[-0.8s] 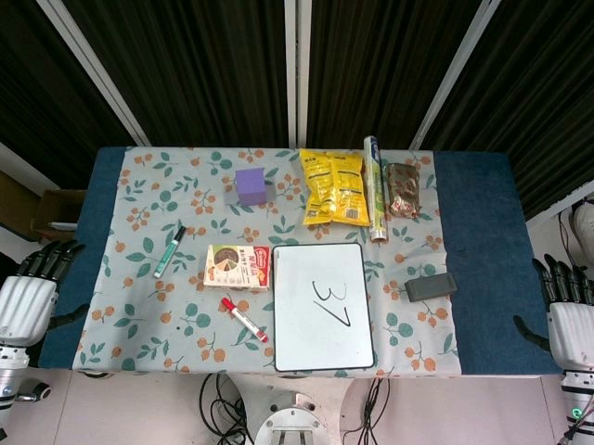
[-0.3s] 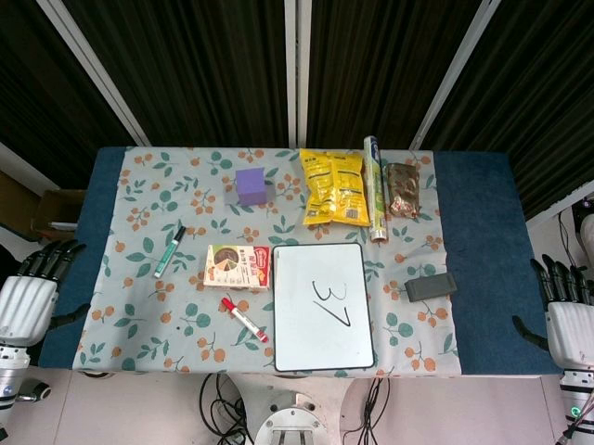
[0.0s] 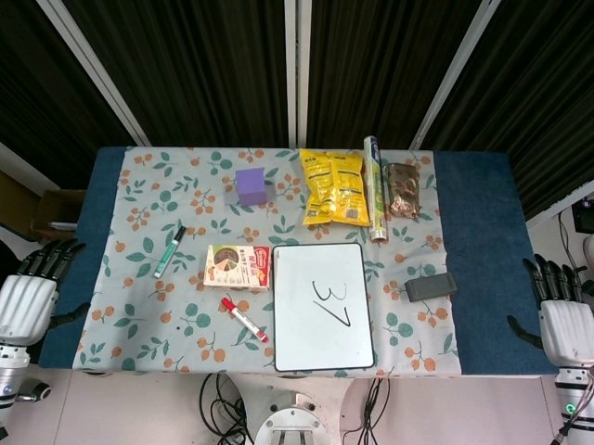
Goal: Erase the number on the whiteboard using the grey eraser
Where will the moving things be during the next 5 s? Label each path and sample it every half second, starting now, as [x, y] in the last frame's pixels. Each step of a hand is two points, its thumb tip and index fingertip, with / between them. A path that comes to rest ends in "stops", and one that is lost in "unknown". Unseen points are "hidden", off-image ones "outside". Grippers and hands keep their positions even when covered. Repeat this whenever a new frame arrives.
grey eraser: [431, 287] [431, 287] [431, 287] [431, 287] [431, 287] [430, 285] [425, 279] [404, 283] [379, 309] [358, 327] [341, 319]
left robot hand: [89, 304]/[84, 245] [90, 306]/[85, 247] [91, 306]/[87, 246] [90, 306]/[86, 247] [88, 306]/[83, 247] [87, 305]/[82, 246] [87, 306]/[82, 246] [85, 305]/[80, 246] [84, 306]/[78, 247] [82, 307]/[76, 248] [78, 307]/[72, 247]
right robot hand: [509, 317]/[524, 260] [477, 312]/[477, 257] [440, 304]/[426, 253] [435, 302]/[423, 265] [432, 299]/[423, 271] [430, 296]/[423, 271] [425, 290]/[419, 266] [407, 294]/[398, 271] [384, 319]/[370, 298] [364, 336]/[347, 315] [347, 329]/[329, 307]

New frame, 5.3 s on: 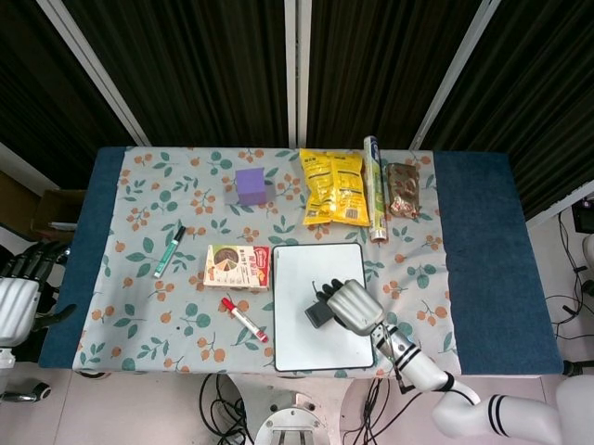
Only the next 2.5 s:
grey eraser: [329, 308] [321, 278] [331, 277] [342, 307] [365, 323] [427, 277]
right robot hand: [335, 317]/[316, 295] [327, 288]/[310, 265] [336, 287]/[321, 263] [347, 317]/[330, 294] [371, 332]/[354, 310] [428, 289]/[421, 265]

